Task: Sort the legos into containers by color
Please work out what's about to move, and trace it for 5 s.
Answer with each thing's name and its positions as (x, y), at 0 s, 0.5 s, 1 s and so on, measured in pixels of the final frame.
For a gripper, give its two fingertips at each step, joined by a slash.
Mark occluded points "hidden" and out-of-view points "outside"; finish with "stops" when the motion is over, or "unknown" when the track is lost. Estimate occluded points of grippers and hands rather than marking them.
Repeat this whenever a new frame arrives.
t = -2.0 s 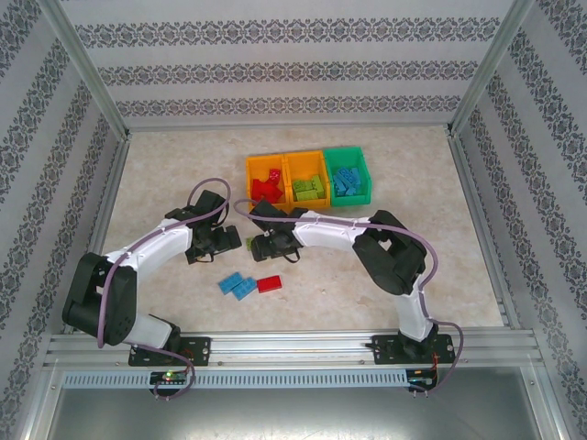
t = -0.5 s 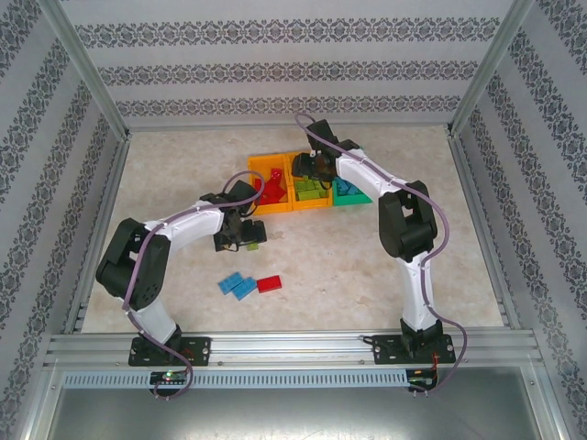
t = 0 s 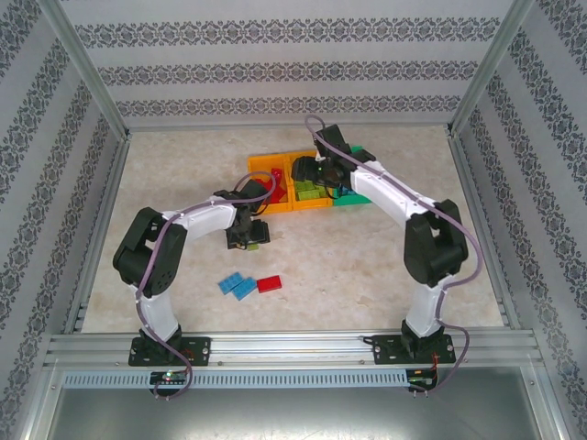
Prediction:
orange bin of red bricks: (269, 183) (269, 183) (269, 183) (257, 187) (252, 189) stops
orange bin of green bricks: (309, 180) (309, 180) (309, 180) (297, 184) (292, 186) stops
green bin of blue bricks: (349, 176) (349, 176) (349, 176) (338, 180) (333, 182) stops
lime green brick: (307, 174) (307, 174) (307, 174) (297, 179) (292, 181) stops
small square lime green brick: (251, 243) (257, 245) (256, 246) (253, 269) (252, 278) (252, 278) hidden (248, 277) stops
blue rectangular brick: (230, 282) (230, 282) (230, 282) (219, 288) (215, 290) stops
robot's left gripper: (241, 245)/(262, 241) (253, 240)/(262, 239) (252, 240)/(260, 239) (242, 246)/(252, 246) (233, 248)/(254, 247) (241, 268)/(264, 273) (239, 276)/(260, 283) (240, 272)/(255, 277) (238, 271)/(256, 275) (233, 264)/(258, 269) (201, 263)/(234, 261)
robot's right gripper: (299, 173)/(320, 177) (328, 182)/(350, 187) (325, 190)/(336, 191) (311, 198)/(319, 198) (304, 202)/(319, 202) (304, 199)/(323, 200) (305, 202)/(325, 203) (306, 203)/(326, 204) (308, 207)/(327, 208) (290, 232)/(314, 225) (272, 283)/(284, 256)

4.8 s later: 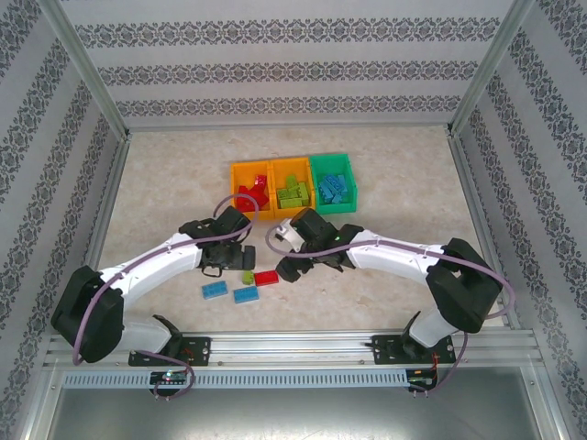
red rectangular brick: (266, 278) (266, 278) (265, 277) (269, 259) (257, 201) (247, 184) (245, 183) (245, 184) (245, 184) (245, 184) hidden
robot's left gripper: (213, 260)/(246, 261) (194, 266)/(226, 260) (193, 269)/(225, 261) (194, 269)/(226, 262) (195, 269)/(227, 262) (204, 267)/(236, 264) (223, 269)/(253, 273) (235, 274)/(257, 278) (244, 276)/(257, 278) (259, 257)/(266, 259) (287, 187)/(294, 188)
robot's right gripper: (282, 269)/(300, 248) (265, 293)/(273, 265) (264, 290)/(268, 268) (271, 271)/(274, 261) (248, 200)/(256, 195) (246, 182)/(258, 182) (244, 176)/(264, 179) (272, 174)/(295, 179) (331, 194)/(356, 202) (358, 209)/(382, 219) (342, 238)/(368, 243)

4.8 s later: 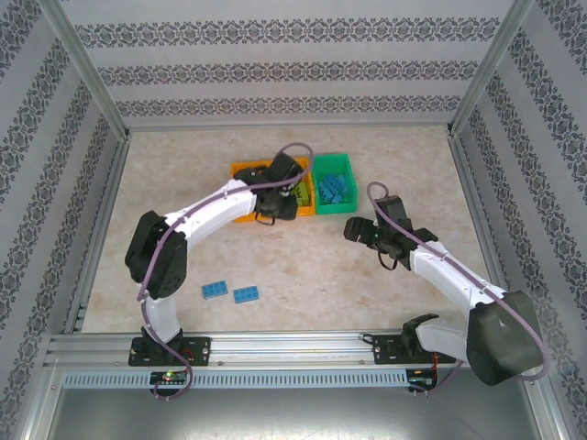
blue rectangular brick: (246, 294) (246, 294) (246, 294) (246, 294) (246, 292) (251, 276) (285, 210) (332, 179) stops
robot's left gripper: (282, 213)/(289, 214) (282, 186)/(297, 186) (268, 189)/(299, 187) (210, 212)/(240, 201) (192, 234)/(220, 220) (188, 238)/(216, 223) (181, 248)/(211, 234) (179, 267)/(209, 251) (183, 286)/(213, 269) (195, 297)/(227, 285) (200, 294)/(229, 284)
robot's right gripper: (351, 229)/(375, 237) (332, 248)/(358, 248) (290, 278)/(309, 257) (249, 306)/(254, 277) (243, 308)/(244, 283) (245, 295)/(246, 285) (278, 213)/(285, 207) (323, 174)/(332, 174) (321, 175)/(344, 177) (320, 176)/(344, 177) (329, 176)/(355, 178)

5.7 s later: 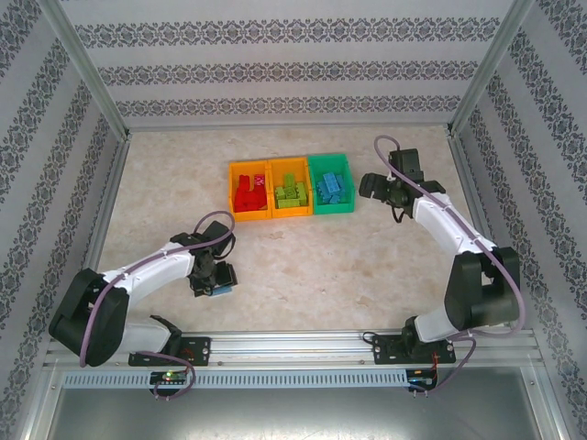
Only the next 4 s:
blue rectangular brick: (219, 288) (262, 231) hidden (323, 166) (325, 165) (324, 169) (323, 173) stops
robot's left gripper: (210, 290)/(229, 285) (254, 235)/(272, 230) (307, 171)/(325, 166) (319, 166)/(334, 159) (314, 167)/(338, 153) (306, 156)/(334, 148) (253, 171)/(285, 179) (185, 200)/(219, 205) (170, 204)/(202, 205)
robot's right gripper: (368, 187)/(396, 194) (373, 208)/(401, 216) (374, 223)/(401, 232) (375, 225)/(402, 236) (375, 227)/(402, 237) (380, 218)/(412, 225) (384, 218)/(416, 221) (385, 200)/(416, 203) (381, 199)/(412, 201)

